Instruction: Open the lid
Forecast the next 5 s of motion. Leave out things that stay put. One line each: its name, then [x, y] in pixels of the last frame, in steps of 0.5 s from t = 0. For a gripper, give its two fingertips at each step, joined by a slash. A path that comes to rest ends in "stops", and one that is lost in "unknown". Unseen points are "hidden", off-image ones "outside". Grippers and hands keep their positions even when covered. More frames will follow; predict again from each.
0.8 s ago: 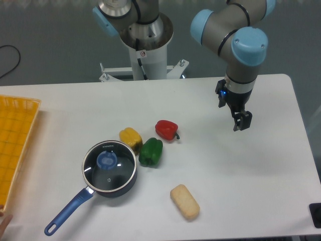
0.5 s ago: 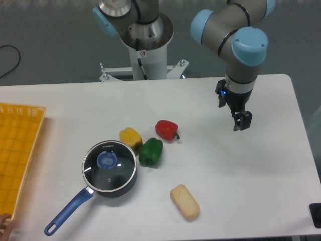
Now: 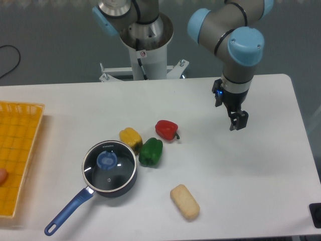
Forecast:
brown egg: [2, 176] [1, 171] [1, 166] stops
gripper: [233, 128]/[219, 106] [219, 125]/[205, 103] [198, 126]/[184, 104] [167, 135]/[151, 114] [146, 149]/[129, 129] [132, 157]/[115, 137] [128, 161]/[112, 142] [123, 163]/[106, 144] [120, 168]/[103, 149] [118, 170]/[102, 152] [117, 172]/[101, 153]

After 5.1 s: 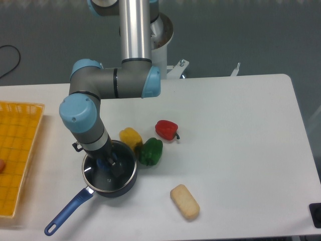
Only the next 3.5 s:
glass lid with blue knob: [109, 166] [109, 166] [110, 166] [110, 167] [111, 167] [115, 165] [132, 154] [147, 144]
gripper: [117, 172]/[101, 153] [117, 173]/[101, 153] [116, 172]/[103, 156] [115, 171]/[105, 157] [115, 170]/[105, 157] [118, 169]/[109, 156] [137, 157]/[127, 144] [154, 145]/[144, 132]

